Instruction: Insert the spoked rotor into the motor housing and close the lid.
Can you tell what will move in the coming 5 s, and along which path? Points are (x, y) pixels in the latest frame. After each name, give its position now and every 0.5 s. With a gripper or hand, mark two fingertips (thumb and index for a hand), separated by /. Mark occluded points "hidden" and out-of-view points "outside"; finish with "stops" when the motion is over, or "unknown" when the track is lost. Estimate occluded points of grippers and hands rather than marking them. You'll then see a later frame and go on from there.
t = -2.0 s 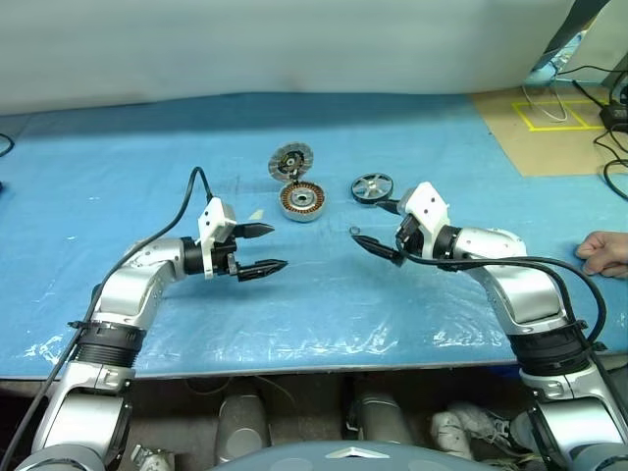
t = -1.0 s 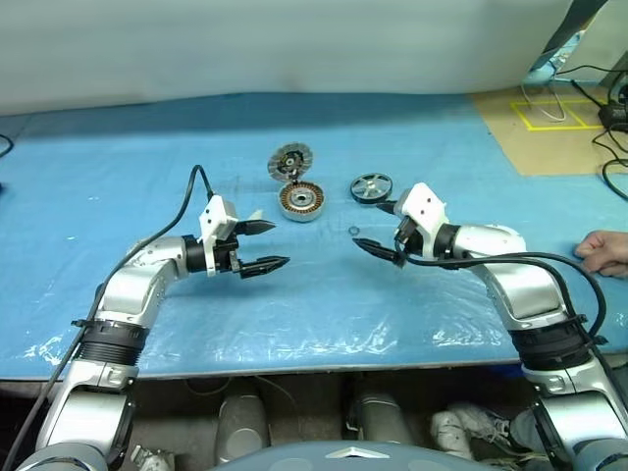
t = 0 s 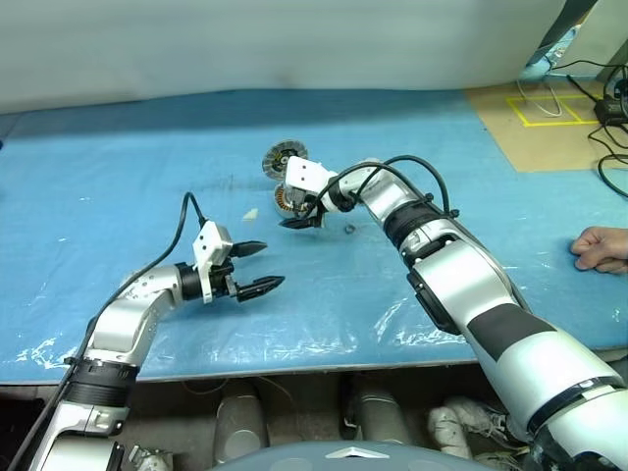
motor housing with copper coils: (296, 199) (295, 198) (294, 215) (293, 241) (292, 251) stops
round finned motor lid: (285, 160) (283, 159) (282, 175) (280, 199) (278, 208) stops
small metal ring: (349, 229) (348, 228) hidden hidden hidden (350, 231) (349, 230) (342, 227) (322, 211) (314, 205) (314, 205)
left gripper: (267, 245)/(286, 278) (269, 244)/(289, 276) (274, 242)/(293, 275) (275, 249)/(293, 283) (277, 252)/(295, 286) (281, 256)/(297, 291) (285, 254)/(298, 289) (287, 247)/(301, 284) (281, 248)/(296, 285) (276, 246)/(291, 282) (269, 244)/(284, 280)
right gripper: (289, 188)/(279, 224) (293, 184)/(291, 222) (294, 201)/(292, 234) (294, 225)/(289, 257) (296, 228)/(291, 263) (304, 216)/(301, 260) (342, 219)/(326, 250) (356, 219)/(331, 238) (363, 223)/(338, 243) (352, 219)/(329, 237) (321, 204)/(300, 220)
human hand: (577, 266)/(585, 254) (575, 264)/(583, 253) (571, 262)/(579, 251) (564, 259)/(572, 249) (566, 262)/(573, 251) (578, 272)/(584, 259) (485, 243)/(482, 233) (357, 200)/(342, 195) (333, 196)/(318, 189) (435, 192)/(428, 182) (610, 252)/(611, 238)

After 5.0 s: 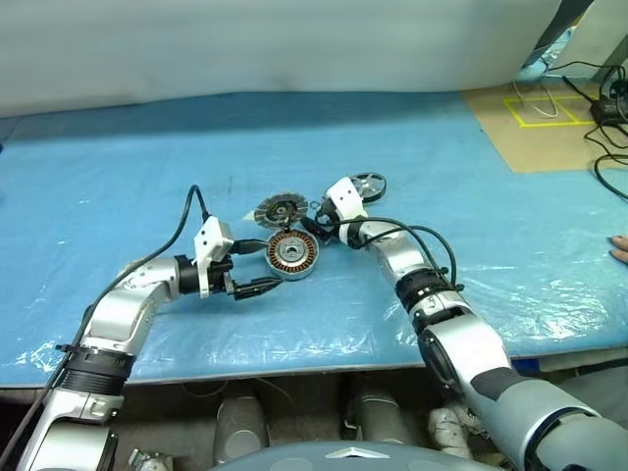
left gripper: (269, 244)/(284, 280) (267, 244)/(281, 279) (265, 243)/(280, 279) (266, 244)/(281, 281) (273, 246)/(287, 283) (273, 250)/(287, 287) (268, 253)/(281, 289) (257, 247)/(271, 283) (249, 245)/(262, 280) stops
right gripper: (321, 204)/(300, 220) (316, 205)/(299, 218) (310, 204)/(299, 215) (316, 206)/(309, 215) (359, 230)/(349, 238) (356, 233)/(346, 242) (339, 227)/(330, 237) (319, 203)/(308, 210) (302, 204)/(297, 214) (290, 205)/(290, 217) (289, 203)/(291, 212)

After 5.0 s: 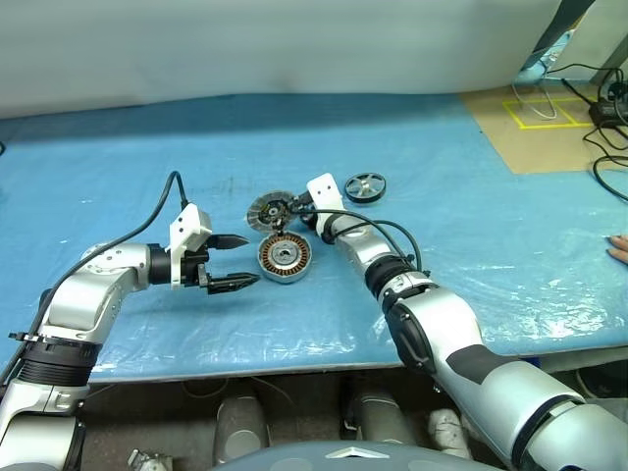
small metal ring: hidden hidden hidden (339, 229) (310, 232) (283, 251) (278, 251) (275, 252) (278, 253) (282, 253) (284, 252)
left gripper: (249, 240)/(261, 277) (255, 244)/(266, 280) (260, 245)/(271, 281) (263, 250)/(274, 287) (260, 257)/(273, 293) (255, 246)/(272, 283) stops
right gripper: (289, 203)/(291, 212) (291, 205)/(291, 213) (326, 211)/(322, 219) (341, 223)/(333, 234) (309, 226)/(304, 238) (283, 245)/(279, 257) (277, 244)/(274, 255) (273, 245)/(268, 256) (274, 243)/(271, 256) (277, 239)/(271, 258) (276, 229)/(270, 239)

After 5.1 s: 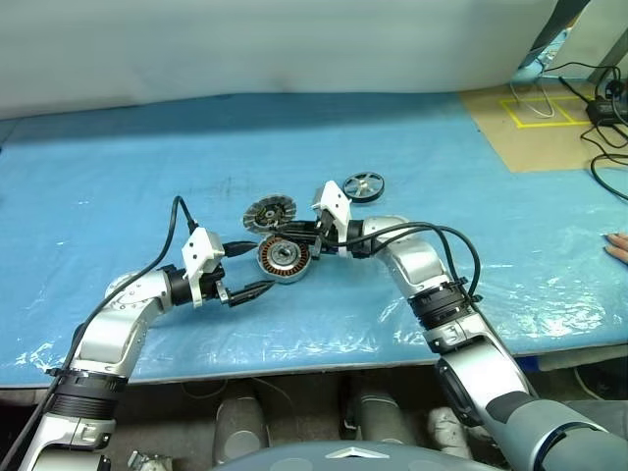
motor housing with copper coils: (284, 257) (284, 257) (286, 259) (289, 258) (291, 252) (291, 248) stops
round finned motor lid: (270, 214) (270, 214) (272, 217) (278, 214) (281, 208) stops
small metal ring: (285, 252) (284, 252) (286, 255) (289, 254) (290, 248) (290, 244) stops
left gripper: (258, 244)/(276, 282) (257, 248)/(275, 285) (257, 248)/(275, 285) (258, 249)/(275, 285) (259, 249)/(276, 286) (259, 249)/(276, 286) (260, 246)/(277, 284) (262, 246)/(279, 284) (264, 245)/(282, 283) (275, 241)/(294, 277) (283, 238)/(303, 274)
right gripper: (276, 227)/(270, 233) (274, 243)/(270, 249) (278, 247)/(277, 254) (281, 249)/(280, 255) (282, 246)/(280, 251) (286, 240)/(283, 245) (282, 238)/(280, 244) (285, 232)/(283, 238) (292, 229)/(290, 236) (332, 189)/(324, 202) (362, 159)/(352, 177)

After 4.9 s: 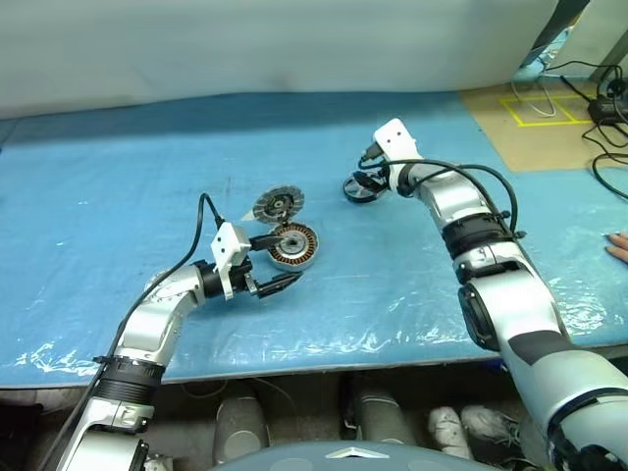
spoked rotor: (364, 187) (365, 187) (365, 188) (367, 197) (363, 242) (354, 256) (354, 255) (354, 254) (355, 255) (350, 252) (330, 235)
left gripper: (284, 237)/(303, 273) (281, 242)/(301, 276) (280, 244)/(299, 279) (279, 244)/(299, 279) (279, 243)/(298, 279) (282, 239)/(300, 276) (280, 246)/(299, 282) (280, 250)/(297, 286) (282, 247)/(301, 282) (280, 245)/(299, 280) (270, 237)/(289, 273)
right gripper: (363, 157)/(352, 175) (359, 167)/(349, 186) (356, 177)/(348, 198) (361, 188)/(353, 211) (369, 228)/(365, 262) (362, 228)/(367, 275) (354, 227)/(355, 265) (349, 230)/(347, 256) (357, 241)/(352, 265) (354, 240)/(352, 259) (336, 224)/(330, 241)

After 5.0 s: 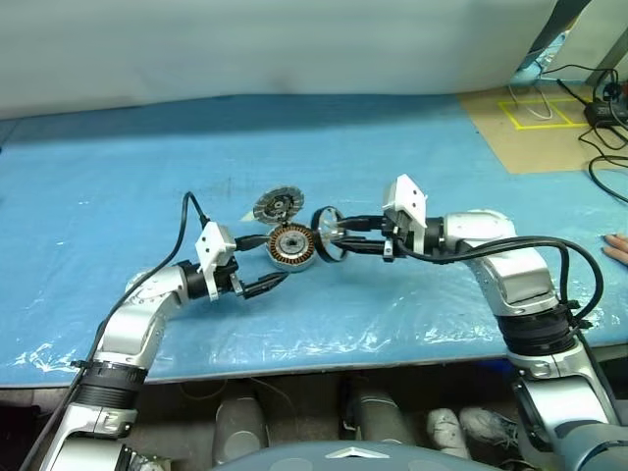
spoked rotor: (330, 235) (296, 235) (296, 237) (292, 238) (292, 239) (291, 238) (289, 237) (290, 237) (288, 233) (290, 240) (291, 243)
left gripper: (270, 237)/(289, 273) (259, 232)/(279, 265) (259, 234)/(279, 268) (261, 235)/(280, 269) (260, 236)/(279, 270) (263, 239)/(282, 273) stops
right gripper: (336, 224)/(330, 241) (300, 225)/(295, 240) (301, 228)/(297, 246) (303, 220)/(296, 254) (290, 214)/(285, 242) (295, 223)/(291, 249) (294, 230)/(292, 238) (301, 231)/(299, 239) (301, 222)/(298, 236) (300, 213)/(294, 243) (299, 206)/(292, 247)

